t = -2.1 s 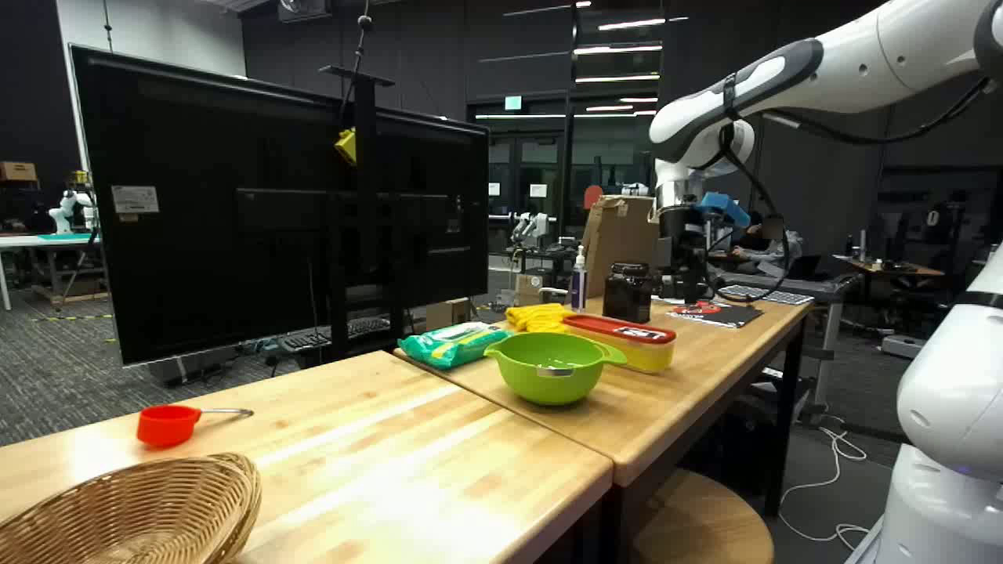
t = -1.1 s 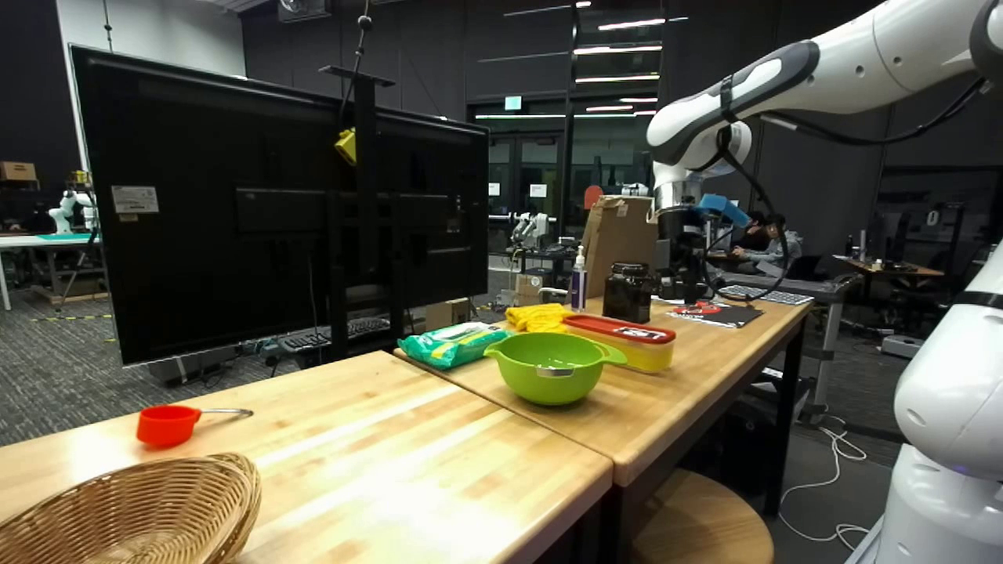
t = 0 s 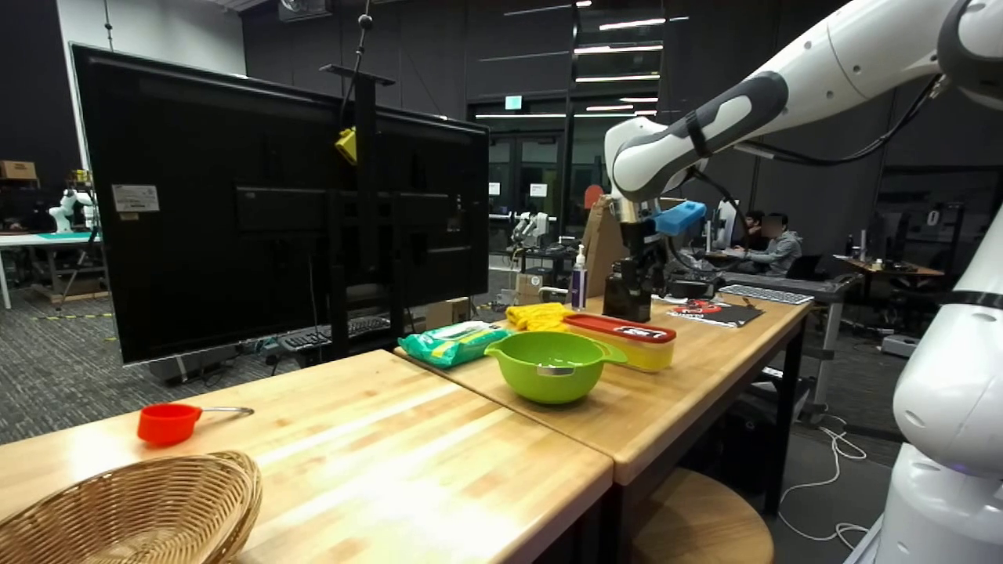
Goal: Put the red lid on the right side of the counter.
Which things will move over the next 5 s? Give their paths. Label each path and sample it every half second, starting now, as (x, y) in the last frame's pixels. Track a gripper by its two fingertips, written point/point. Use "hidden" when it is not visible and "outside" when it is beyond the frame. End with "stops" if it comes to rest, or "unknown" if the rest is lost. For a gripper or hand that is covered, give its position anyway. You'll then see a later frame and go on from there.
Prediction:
gripper: (659, 288)/(640, 305) (663, 288)/(644, 306) (661, 282)/(643, 306) (648, 268)/(633, 299) (634, 270)/(622, 305) (628, 282)/(618, 317) (617, 293)/(606, 330) (611, 305)/(600, 342) (613, 300)/(601, 335) stops

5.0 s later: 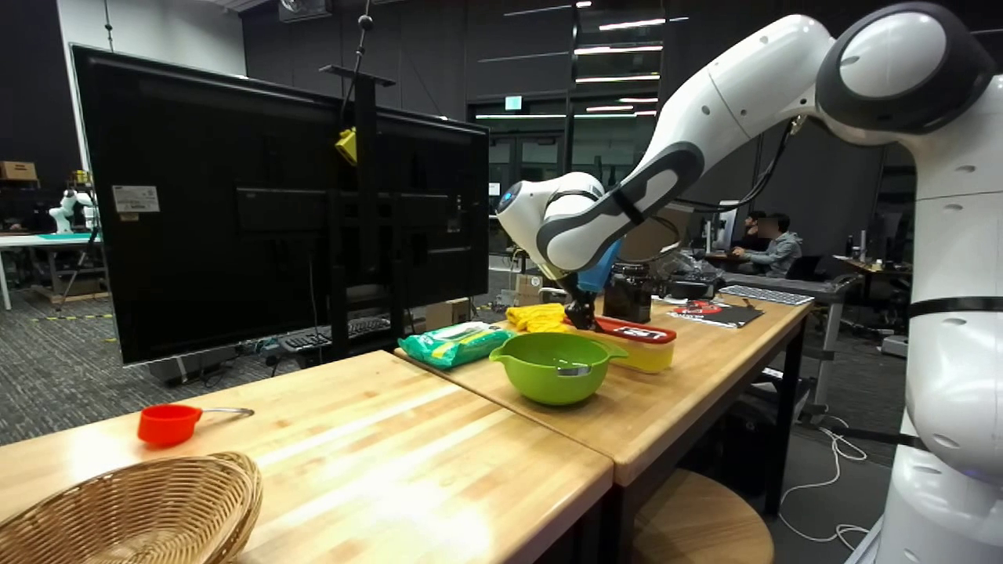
red lid: (619, 327) (619, 327) (619, 327) (620, 326) (620, 323) (618, 317) (617, 306) (628, 288) (656, 262) (679, 254) (685, 260)
gripper: (614, 297)/(600, 330) (612, 302)/(598, 335) (611, 307)/(597, 339) (609, 317)/(600, 337) (603, 324)/(601, 329) (600, 320)/(598, 325) (601, 307)/(599, 312) (607, 288)/(605, 292) (637, 259)/(634, 263) (664, 251)/(661, 255) (669, 255)/(667, 259)

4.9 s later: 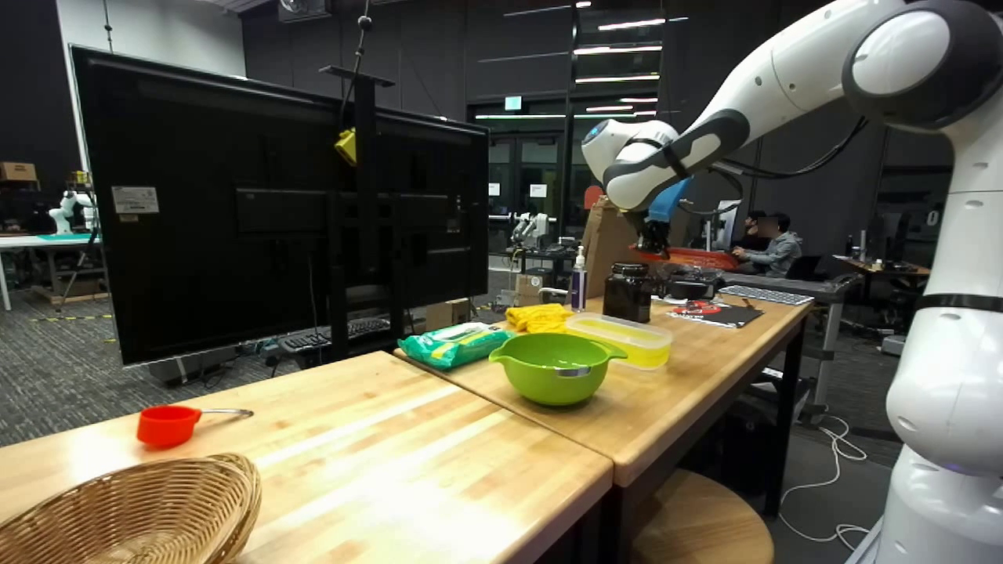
red lid: (685, 255) (685, 272) (687, 289) (689, 307) (687, 315) (686, 325) (685, 334) stops
gripper: (669, 253)/(667, 257) (671, 267)/(669, 271) (681, 285)/(679, 289) (679, 304)/(678, 307) (675, 313)/(674, 317) (673, 317)/(670, 322) (674, 308)/(665, 325) (669, 297)/(656, 318) (668, 283)/(656, 303) (665, 270)/(655, 288) (647, 260)/(638, 278)

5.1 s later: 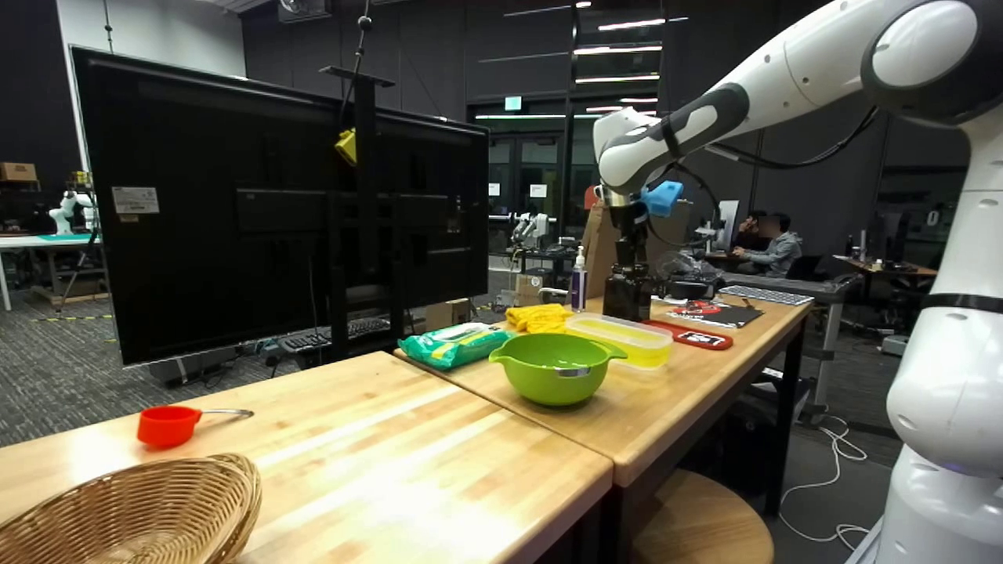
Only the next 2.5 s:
gripper: (643, 260)/(633, 278) (607, 261)/(594, 274) (579, 255)/(559, 264) (546, 254)/(517, 262) (521, 251)/(485, 257) (519, 253)/(484, 259)

